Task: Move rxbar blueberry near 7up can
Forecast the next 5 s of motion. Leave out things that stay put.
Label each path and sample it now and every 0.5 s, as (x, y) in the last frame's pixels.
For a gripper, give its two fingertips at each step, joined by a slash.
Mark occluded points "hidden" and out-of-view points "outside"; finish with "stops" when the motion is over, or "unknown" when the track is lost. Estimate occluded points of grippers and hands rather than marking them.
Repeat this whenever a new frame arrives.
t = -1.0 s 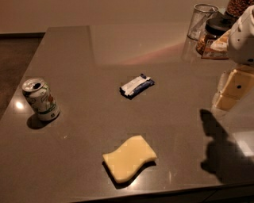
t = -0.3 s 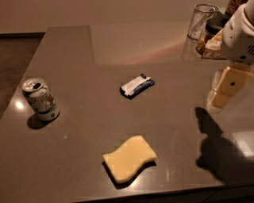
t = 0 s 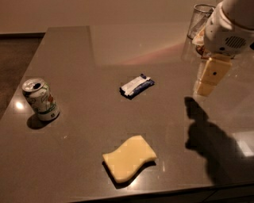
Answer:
blue and white rxbar: (137, 86) (137, 86) (137, 86) (137, 86) (137, 86) (137, 86) (135, 85) (124, 84) (108, 86) (88, 90) (76, 95)
robot gripper: (198, 99)/(193, 42) (184, 91)/(176, 41) (172, 91)/(158, 46) (160, 94)/(142, 53) (149, 98)/(131, 61) (142, 97)/(129, 71) (134, 92)/(129, 80) (123, 89)/(118, 78) (108, 90)/(102, 79) (87, 95)/(82, 83) (74, 100)/(69, 88)

